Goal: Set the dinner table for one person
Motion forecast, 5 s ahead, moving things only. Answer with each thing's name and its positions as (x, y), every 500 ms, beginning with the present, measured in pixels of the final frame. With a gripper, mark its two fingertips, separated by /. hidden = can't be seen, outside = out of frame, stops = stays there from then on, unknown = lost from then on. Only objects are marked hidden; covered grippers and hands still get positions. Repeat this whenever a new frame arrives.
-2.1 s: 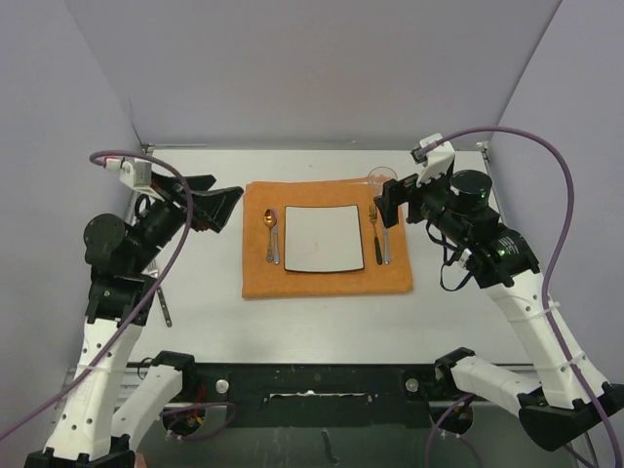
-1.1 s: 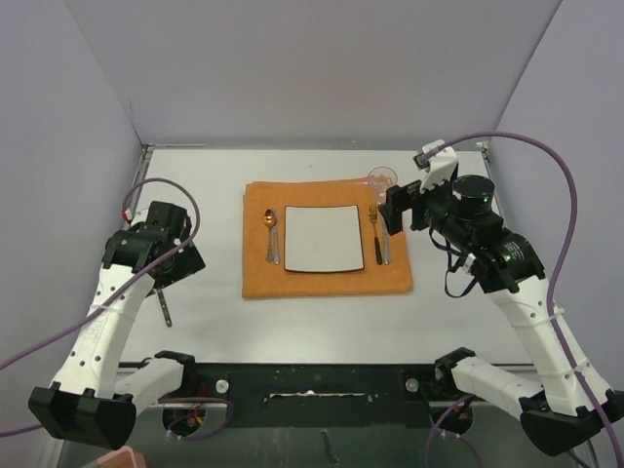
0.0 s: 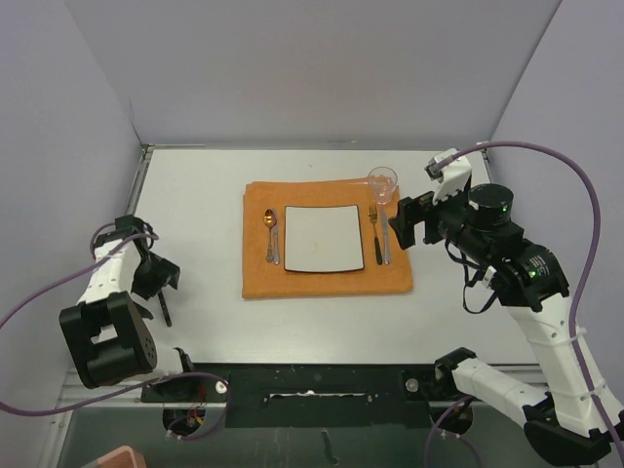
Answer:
silver fork with dark handle: (161, 294) (161, 294) (162, 293) (164, 288) (188, 270) (238, 236) (280, 207) (295, 195) (300, 212) (312, 244) (314, 236)
robot's left gripper: (150, 318)/(174, 289) (147, 299)/(171, 278) (152, 296)/(171, 279) (160, 284)/(162, 282) (169, 252)/(171, 251) (249, 198)/(252, 198) (281, 196)/(283, 196) (297, 190)/(299, 190) (304, 210)/(307, 210) (313, 239)/(316, 238) (313, 225)/(315, 225)
robot's right gripper: (389, 219)/(428, 200) (387, 218)/(425, 199) (385, 209)/(425, 191) (382, 199)/(422, 183) (384, 198)/(425, 182) (386, 215)/(426, 202) (391, 220)/(432, 207) (395, 222)/(435, 208) (397, 221)/(439, 208) (391, 222)/(432, 209) (391, 222)/(431, 209)

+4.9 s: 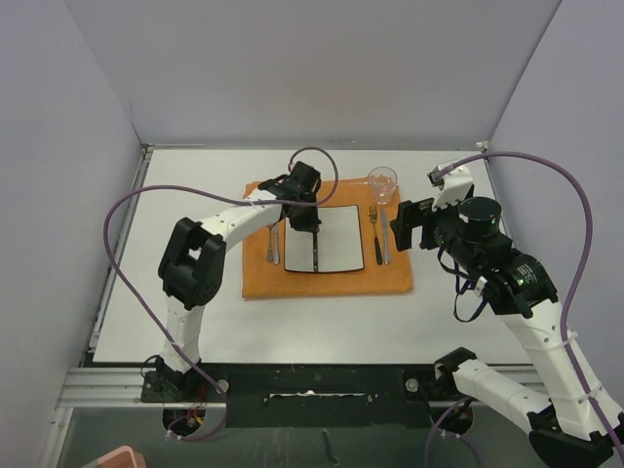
silver fork with dark handle: (315, 238) (311, 231) (309, 235) (308, 238) (307, 241) (282, 236) (249, 227) (253, 248) (262, 245) (262, 236) (259, 240)
robot's left gripper: (314, 230)/(317, 229) (310, 223)/(313, 223) (308, 227)/(310, 226) (306, 233)/(309, 232) (305, 237)/(308, 236) (293, 231)/(295, 231) (247, 216)/(250, 216) (251, 240)/(254, 240) (262, 239)/(264, 239) (262, 228)/(264, 228) (258, 232)/(260, 232)
robot's right gripper: (391, 222)/(431, 209) (389, 222)/(429, 208) (385, 218)/(424, 202) (382, 213)/(421, 197) (379, 210)/(417, 193) (378, 210)/(417, 194) (377, 210)/(415, 193) (374, 211)/(412, 193) (374, 211)/(412, 193) (374, 212)/(412, 196) (376, 207)/(415, 189)

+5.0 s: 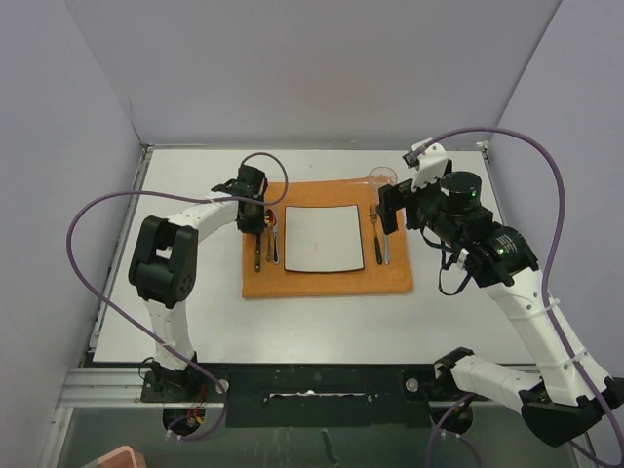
robot's left gripper: (258, 232)/(260, 232) (257, 234)/(260, 233) (247, 233)/(270, 231) (230, 198)/(257, 196) (231, 216)/(233, 216) (185, 210)/(226, 210) (182, 226)/(223, 225) (178, 236)/(219, 234) (134, 244)/(179, 232) (122, 247)/(168, 233) (121, 247)/(168, 234)
robot's right gripper: (376, 207)/(415, 189) (378, 204)/(417, 186) (377, 203)/(416, 185) (365, 205)/(403, 189) (353, 210)/(387, 194) (348, 227)/(377, 209) (288, 239)/(313, 218) (246, 258)/(272, 239) (256, 237)/(282, 226) (260, 240)/(275, 235) (268, 236)/(280, 233)

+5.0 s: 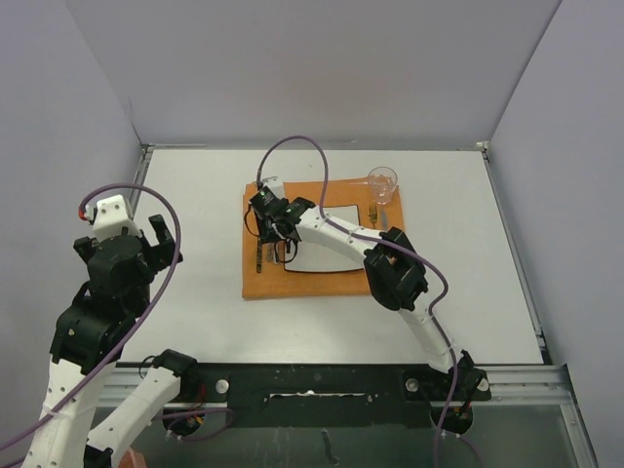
robot's left gripper: (121, 247)/(168, 234) (120, 246)/(167, 233) (118, 243)/(166, 231) (117, 242)/(165, 230) (117, 242)/(165, 230) (118, 240)/(166, 229) (116, 239)/(165, 228) stops

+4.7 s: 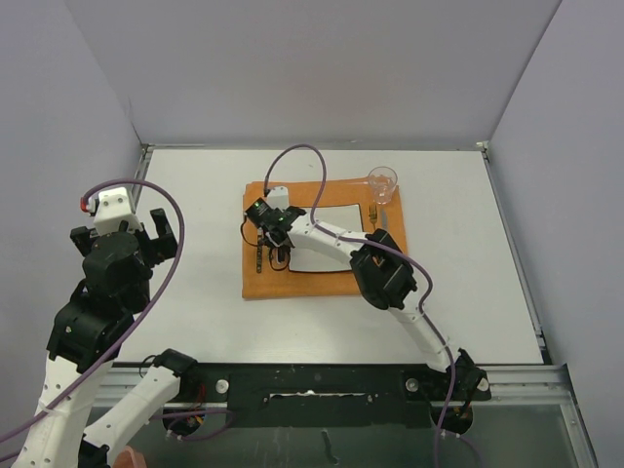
shiny silver knife: (278, 237) (279, 248) (281, 241) (304, 229) (333, 248) (353, 310) (346, 350) (320, 372) (304, 399) (297, 405) (290, 408)
gold spoon: (270, 235) (267, 246) (264, 248) stops
robot's left gripper: (116, 236)/(165, 225) (117, 236)/(166, 224) (119, 237)/(167, 225) (119, 238)/(167, 226) (129, 229)/(176, 219) (129, 222)/(177, 211) (130, 218)/(178, 208) (131, 212)/(179, 202) (128, 209)/(177, 199) (127, 210)/(176, 200) (119, 204)/(170, 194)
robot's right gripper: (277, 243)/(280, 243) (276, 251)/(280, 251) (273, 245)/(276, 244) (295, 224)/(299, 223) (336, 272)/(340, 270) (368, 328)/(371, 325) (347, 350)/(348, 346) (319, 369)/(319, 365) (313, 402)/(313, 398) (304, 406)/(304, 402) (296, 408)/(295, 404)

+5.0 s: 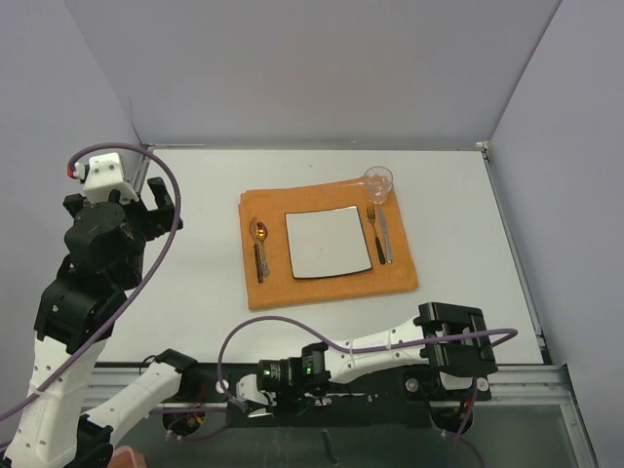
robot's left gripper: (119, 204)/(170, 194) (118, 201)/(169, 192) (125, 204)/(176, 197) (170, 218)/(213, 216) (193, 229)/(228, 219) (209, 224)/(239, 213) (218, 222)/(246, 211) (222, 221)/(250, 211) (232, 217)/(253, 209) (244, 213)/(248, 211) (246, 199)/(250, 197)
robot's right gripper: (296, 408)/(296, 404) (293, 415)/(289, 393) (285, 303)/(302, 263) (376, 210)/(416, 195) (394, 224)/(431, 229) (409, 241)/(435, 253) (402, 255)/(428, 267) (396, 265)/(421, 276) (397, 266)/(419, 277) (404, 278)/(406, 279) (401, 292)/(403, 293)

